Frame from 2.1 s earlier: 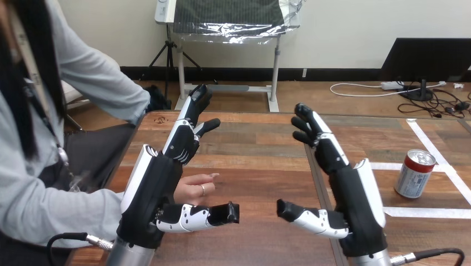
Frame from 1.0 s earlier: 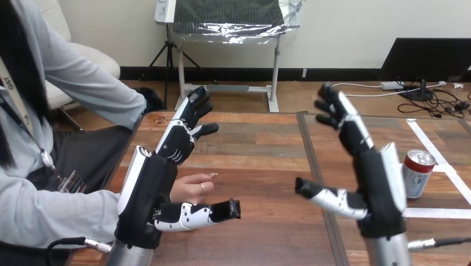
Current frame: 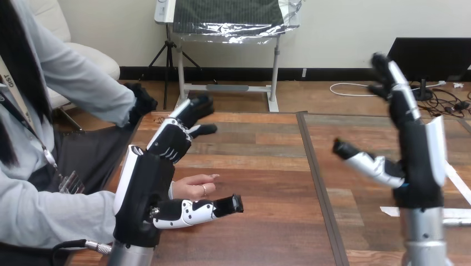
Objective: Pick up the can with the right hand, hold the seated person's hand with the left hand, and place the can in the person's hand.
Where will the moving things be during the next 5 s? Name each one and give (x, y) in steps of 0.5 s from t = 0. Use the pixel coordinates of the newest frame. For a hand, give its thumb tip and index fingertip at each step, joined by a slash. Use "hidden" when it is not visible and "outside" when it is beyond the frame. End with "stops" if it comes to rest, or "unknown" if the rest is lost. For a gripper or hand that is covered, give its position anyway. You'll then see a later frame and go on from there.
left robot hand: (241, 203)/(208, 98) (239, 201)/(212, 103) (234, 200)/(208, 105) (229, 200)/(204, 104) (225, 200)/(201, 103) (224, 201)/(200, 102) (223, 203)/(198, 102) (221, 204)/(197, 102) (220, 205)/(197, 102) stops
right robot hand: (335, 146)/(375, 56) (354, 127)/(400, 46) (372, 112)/(419, 40) (382, 111)/(435, 51) (392, 113)/(448, 65) (396, 126)/(451, 89) (398, 138)/(451, 111) (401, 148)/(454, 126) (400, 158)/(450, 139) (397, 162)/(445, 144) (394, 164)/(440, 148)

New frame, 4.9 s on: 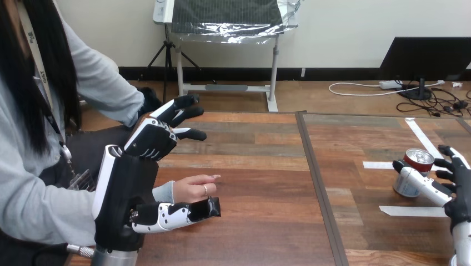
red and white drink can: (413, 173) (413, 173) (411, 174) (408, 174) (399, 175) (392, 176) stops
left robot hand: (219, 206)/(197, 98) (215, 208)/(194, 98) (213, 209)/(191, 97) (211, 211)/(188, 97) stops
right robot hand: (394, 164)/(441, 148) (392, 166)/(437, 150) (390, 171)/(433, 154) (389, 180)/(428, 159) (388, 184)/(421, 163) (385, 182)/(412, 167) (385, 180)/(409, 168) (386, 180)/(410, 167) (384, 177)/(412, 163) (379, 174)/(414, 157) (375, 172)/(415, 152)

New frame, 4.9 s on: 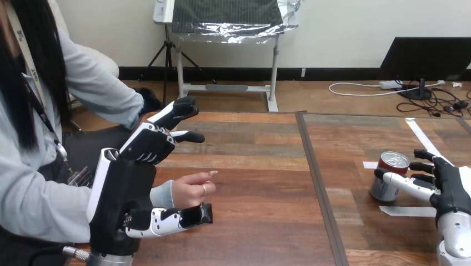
right robot hand: (376, 172)/(415, 152) (373, 171)/(415, 151) (371, 170)/(414, 149) (368, 163)/(414, 143) (363, 154)/(409, 132) (355, 149)/(399, 123) (351, 151)/(393, 125) (348, 154)/(389, 129) (347, 156)/(386, 132) (347, 157)/(384, 134) (348, 159)/(382, 137)

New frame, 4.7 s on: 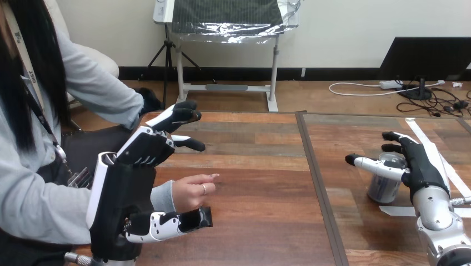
right robot hand: (347, 158)/(383, 135) (349, 159)/(381, 138) (352, 160)/(380, 142) (355, 162)/(378, 145) (355, 161)/(378, 145) (353, 161)/(377, 143) (348, 162)/(375, 139) (344, 159)/(377, 133) (344, 158)/(382, 132) (345, 160)/(385, 135) (346, 163)/(387, 139)

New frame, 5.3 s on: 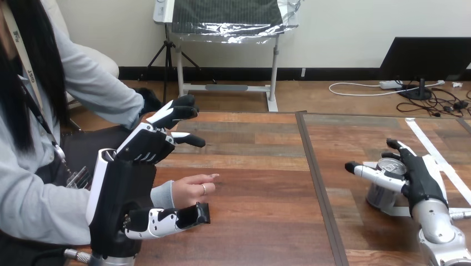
red and white drink can: (386, 183) (386, 183) (385, 184) (385, 184) (385, 184) (385, 185) (385, 186) (385, 187) (383, 187) (380, 187) (374, 187)
left robot hand: (208, 213)/(193, 98) (208, 213)/(193, 98) (207, 212)/(191, 98) (207, 212)/(192, 99) (207, 214)/(192, 100) (206, 214)/(192, 100) (206, 214)/(191, 99) (206, 214)/(191, 100) (212, 213)/(195, 106) (217, 212)/(198, 111) (219, 211)/(201, 117)
right robot hand: (347, 166)/(388, 142) (347, 169)/(388, 145) (347, 173)/(387, 149) (347, 177)/(384, 151) (350, 180)/(380, 156) (352, 179)/(381, 158) (354, 177)/(382, 160) (355, 176)/(382, 161) (353, 176)/(377, 160) (349, 174)/(372, 158) (343, 170)/(365, 153)

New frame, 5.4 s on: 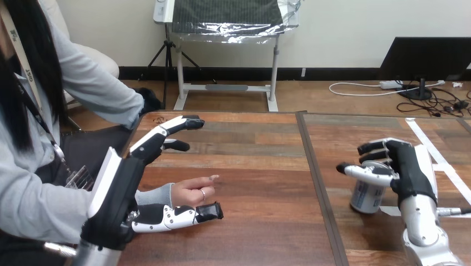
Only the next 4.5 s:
red and white drink can: (370, 187) (361, 187) (353, 187) stops
left robot hand: (222, 210)/(202, 122) (210, 211)/(197, 120) (202, 212)/(193, 119) (204, 214)/(195, 122) (205, 215)/(198, 124) (207, 216)/(200, 125) (208, 215)/(200, 124) (208, 212)/(198, 120) stops
right robot hand: (338, 168)/(359, 149) (331, 155)/(352, 135) (325, 145)/(346, 124) (323, 144)/(343, 122) (320, 142)/(339, 121) (317, 141)/(336, 119) (315, 143)/(337, 111) (315, 140)/(345, 103) (316, 143)/(351, 108) (318, 153)/(353, 121)

